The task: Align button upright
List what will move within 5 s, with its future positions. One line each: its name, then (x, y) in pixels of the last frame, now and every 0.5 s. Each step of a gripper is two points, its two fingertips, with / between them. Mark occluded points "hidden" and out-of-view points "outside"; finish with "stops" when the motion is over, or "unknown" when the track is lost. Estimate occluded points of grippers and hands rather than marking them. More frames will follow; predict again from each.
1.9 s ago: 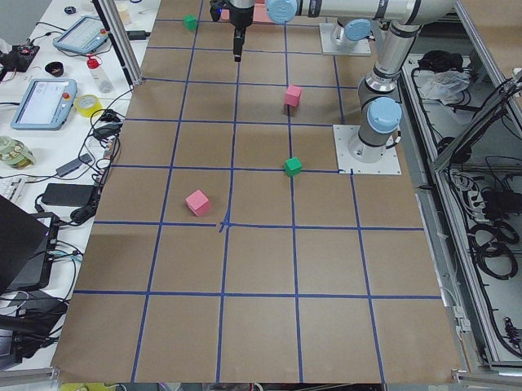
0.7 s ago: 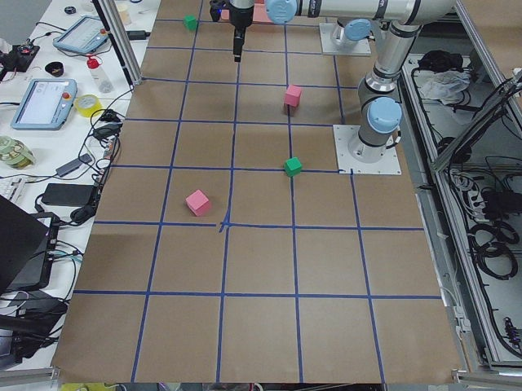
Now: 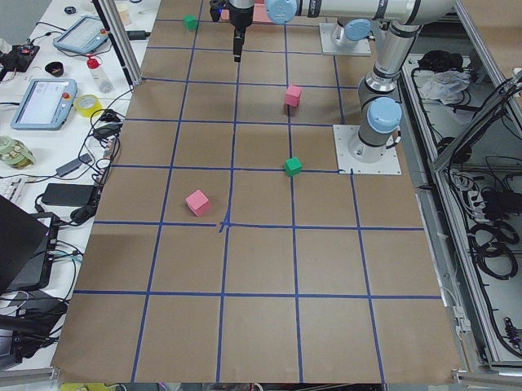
robot's right gripper: outside outside outside outside outside outside (253, 1)/outside (255, 5)/outside (255, 8)/outside (256, 11)/(256, 2) (257, 12)/(257, 6)

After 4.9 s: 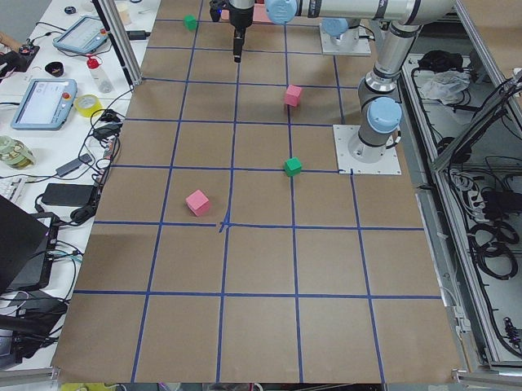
yellow-capped push button: hidden hidden hidden hidden hidden (214, 62) (214, 66) (214, 74) (214, 82) stops
robot's right gripper: (257, 12)/(257, 5) (257, 10)/(257, 6) (254, 1)/outside outside (229, 7)/(230, 2) (222, 51)/(225, 46) (220, 77)/(222, 73) (222, 85)/(223, 80) (222, 86)/(222, 81) (224, 75)/(223, 65) (233, 33)/(230, 23)

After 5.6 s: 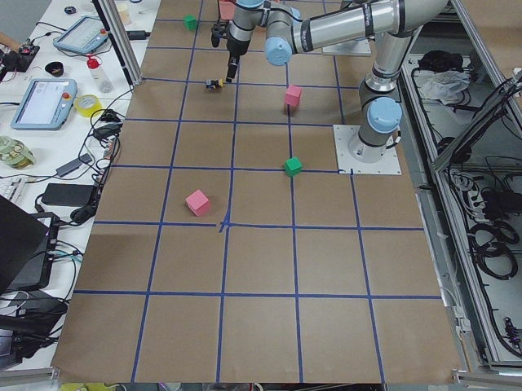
yellow-capped push button: (214, 84) (214, 84) (214, 84) (214, 84) (214, 84) (214, 84) (214, 84) (214, 84) (214, 83) (214, 77) (214, 69)
robot's left gripper: (227, 84)/(229, 68) (221, 89)/(224, 74) (220, 91)/(223, 78) (219, 91)/(221, 77) (219, 90)/(219, 77) (218, 90)/(219, 78) (217, 90)/(218, 81) (219, 89)/(220, 81) (219, 88)/(219, 82) (216, 78)/(217, 72) (219, 72)/(220, 65)
robot's right gripper: (246, 1)/outside (249, 1)/outside outside outside outside stops

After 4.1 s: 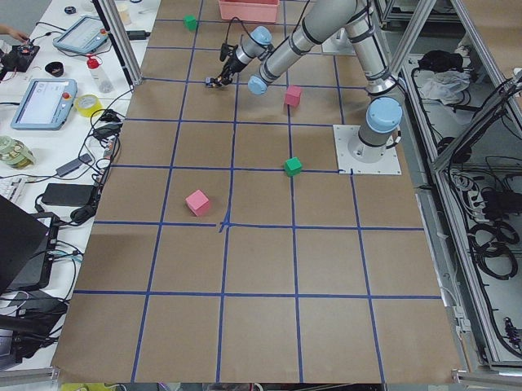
yellow-capped push button: (214, 82) (214, 75) (214, 69) (221, 70) (228, 71) hidden hidden hidden (237, 75) stops
robot's left gripper: (218, 86)/(219, 80) (216, 76)/(217, 70) (221, 71)/(221, 65) (230, 68)/(226, 61) (237, 69)/(231, 65) (242, 69)/(235, 65) (243, 71)/(236, 67) (244, 74)/(229, 65) (232, 76)/(219, 62) (226, 82)/(221, 65) (229, 71)/(229, 55)

